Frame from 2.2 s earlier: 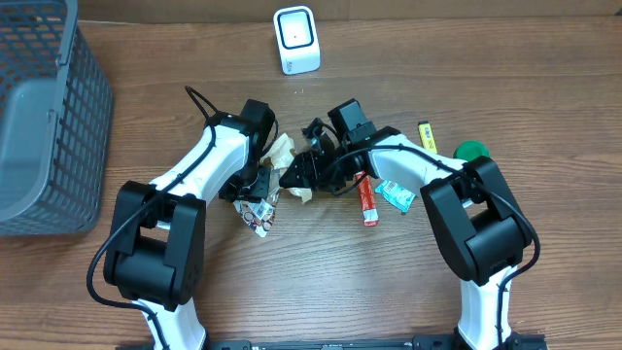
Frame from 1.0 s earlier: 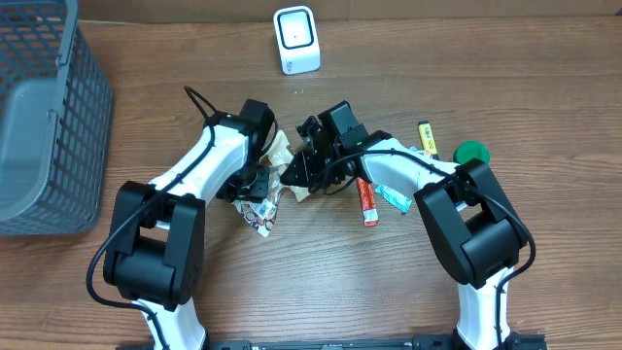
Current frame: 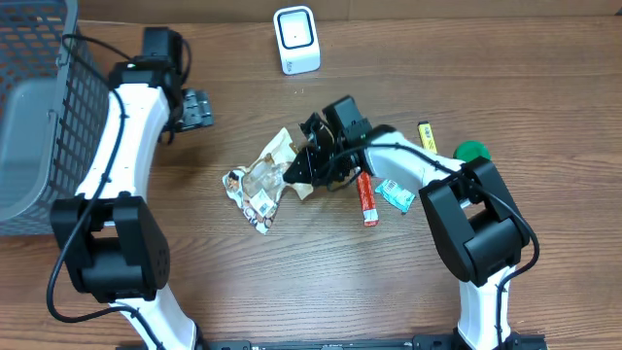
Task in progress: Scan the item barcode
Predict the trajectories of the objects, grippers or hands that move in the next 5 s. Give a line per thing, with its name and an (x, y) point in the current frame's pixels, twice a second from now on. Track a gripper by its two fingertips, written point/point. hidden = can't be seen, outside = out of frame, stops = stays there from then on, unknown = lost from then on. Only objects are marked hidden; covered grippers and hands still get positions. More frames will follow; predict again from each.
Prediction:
beige and clear snack pouch: (266, 180) (264, 62) hidden hidden (292, 10) (287, 10) (283, 10) (318, 71) (346, 145) (350, 168) (350, 168)
robot's right gripper: (288, 179)/(294, 179) (292, 61)/(301, 56) outside outside (293, 12)/(298, 5) (295, 41)/(301, 35) (293, 37)/(300, 31) (345, 81)/(354, 76) (345, 139)/(388, 125) (350, 138)/(393, 123) (349, 136)/(392, 121)

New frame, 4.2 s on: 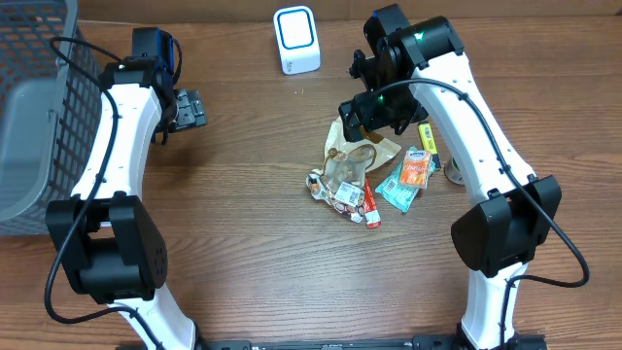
robot's left gripper: (144, 132)/(191, 120) (144, 132)/(191, 120) (144, 132)/(191, 120) (144, 132)/(191, 120) (144, 132)/(191, 120) (144, 132)/(191, 120) (144, 132)/(191, 120) (144, 132)/(191, 120) (144, 132)/(191, 120) (144, 132)/(191, 120) (141, 116)/(191, 102)
robot's right gripper: (349, 138)/(392, 123) (350, 138)/(393, 123) (348, 127)/(392, 111) (447, 134)/(523, 93) outside (530, 331)/(612, 295) (456, 222)/(527, 189) (414, 208)/(463, 187) (410, 211)/(457, 195) stops

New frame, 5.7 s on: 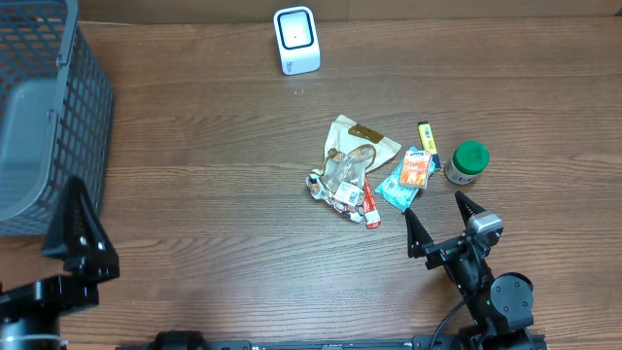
robot's left gripper: outside/(66, 175) (51, 239)/(123, 212) (32, 231)/(90, 228) (104, 196)/(152, 197) (138, 198)/(180, 189) (152, 211)/(199, 200) stops

